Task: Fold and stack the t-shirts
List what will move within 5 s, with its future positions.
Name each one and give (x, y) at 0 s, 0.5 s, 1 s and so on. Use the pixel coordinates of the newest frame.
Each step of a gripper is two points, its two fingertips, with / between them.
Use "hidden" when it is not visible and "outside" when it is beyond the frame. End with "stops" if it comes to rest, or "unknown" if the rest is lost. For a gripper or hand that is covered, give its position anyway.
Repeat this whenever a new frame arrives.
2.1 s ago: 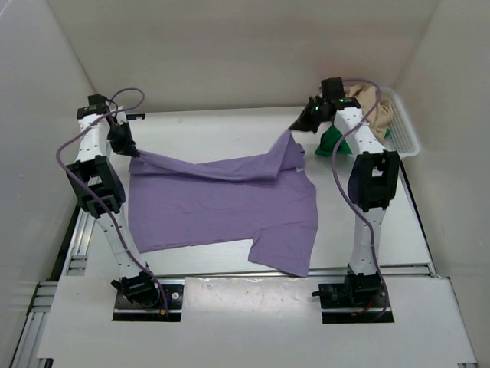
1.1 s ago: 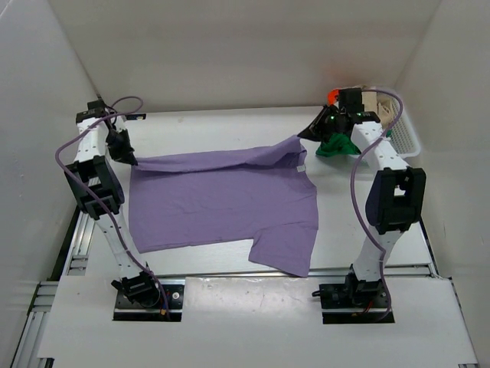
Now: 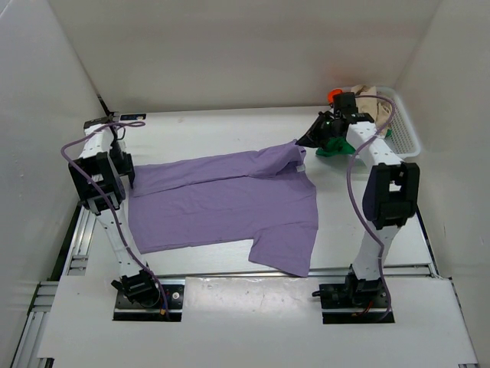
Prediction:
robot's left gripper: (116, 191)/(132, 187) (178, 141)/(193, 145) (273, 166)/(279, 170) (273, 171)/(279, 175) (272, 172)/(274, 174) (272, 172)/(276, 175) (273, 172)/(274, 173) (264, 168)/(265, 169) (257, 184)/(258, 184) (252, 189)/(257, 191) (229, 181)/(243, 184)
robot's right gripper: (296, 143)/(296, 143) (287, 138)/(287, 138) (286, 140)/(286, 140) (289, 143)/(289, 143) (289, 145)/(289, 145) (289, 146)/(289, 146) (290, 146)/(290, 146) (291, 154)/(291, 154) (297, 181)/(297, 181) (299, 189)/(299, 190) (305, 171)/(306, 172)

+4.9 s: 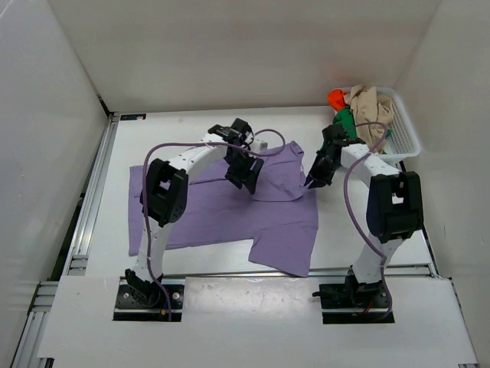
purple t-shirt: (229, 203) (229, 203) (227, 201) (225, 199) (225, 199) (225, 199) (225, 199) (223, 201) (218, 198) (211, 186) (209, 180)
robot's left gripper: (240, 187)/(254, 192) (154, 181)/(170, 180) (136, 183)/(152, 181) (132, 174)/(156, 172) (101, 203)/(128, 195) (118, 241)/(142, 231) (115, 245)/(138, 234) (121, 243)/(133, 236) (127, 238)/(128, 237) (113, 207)/(114, 206) (124, 194)/(126, 193)
robot's right gripper: (305, 184)/(308, 186) (283, 148)/(283, 148) (292, 148)/(292, 148) (288, 142)/(292, 145) (289, 143)/(309, 149) (293, 238)/(312, 244) (286, 257)/(305, 262) (288, 262)/(291, 263) (291, 242)/(291, 242) (290, 174)/(290, 174) (288, 161)/(288, 161)

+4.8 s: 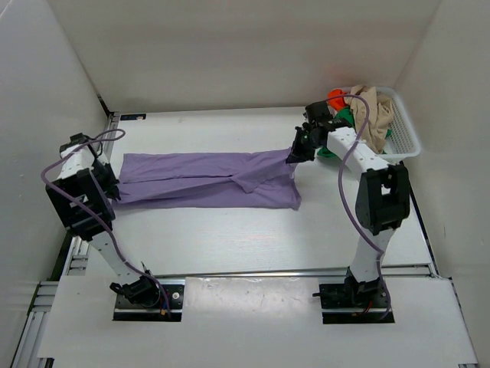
robot's left gripper: (119, 200)/(120, 199) (124, 194)/(126, 193) (111, 177)/(118, 175) (105, 191)/(126, 185) (111, 204)/(133, 197) (126, 201)/(127, 200) (119, 241)/(141, 233) (99, 219)/(125, 209) (87, 223)/(114, 209) (92, 199)/(118, 188) (112, 207)/(130, 200)
robot's right gripper: (288, 161)/(288, 161) (290, 160)/(290, 160) (288, 164)/(288, 164) (282, 160)/(294, 165) (288, 186)/(307, 192) (292, 205)/(292, 205) (283, 160)/(283, 160) (280, 120)/(295, 134) (204, 196)/(224, 207) (242, 169)/(256, 183) (277, 142)/(286, 154)

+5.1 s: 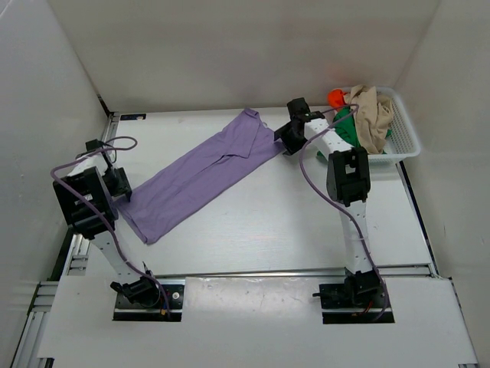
purple t-shirt: (204, 176) (206, 175) (224, 181) (224, 182) (224, 182) (236, 185) (241, 187) (241, 187) (241, 187) (241, 187) (243, 161)
robot's left gripper: (113, 206)/(129, 200) (133, 218)/(145, 215) (157, 234)/(177, 234) (109, 200)/(137, 192) (97, 204)/(128, 195) (121, 210)/(147, 206) (190, 199)/(211, 213) (193, 245)/(209, 254) (204, 248)/(208, 250) (206, 243)/(207, 244) (205, 178)/(206, 178)
robot's right gripper: (276, 141)/(284, 153) (273, 126)/(273, 126) (284, 109)/(292, 129) (246, 192)/(267, 203) (215, 241)/(227, 248) (252, 253)/(252, 253) (275, 244)/(287, 248) (268, 250)/(280, 253) (265, 257)/(269, 258) (265, 245)/(265, 245) (268, 173)/(268, 173)

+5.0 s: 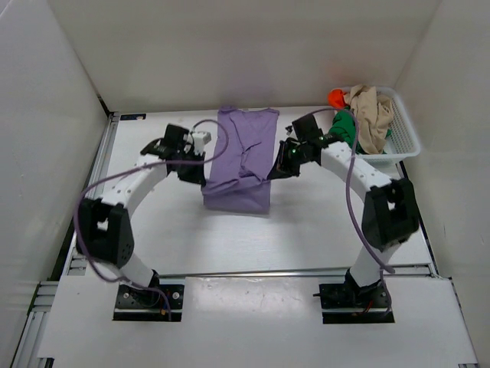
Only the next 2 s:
robot's left gripper: (204, 183)/(205, 183) (210, 157)/(215, 157) (192, 150)/(206, 151) (233, 147)/(247, 152) (191, 146)/(211, 149)
robot's right gripper: (268, 177)/(268, 177) (272, 150)/(272, 151) (280, 157)/(287, 161) (268, 183)/(269, 184) (264, 180)/(278, 187)

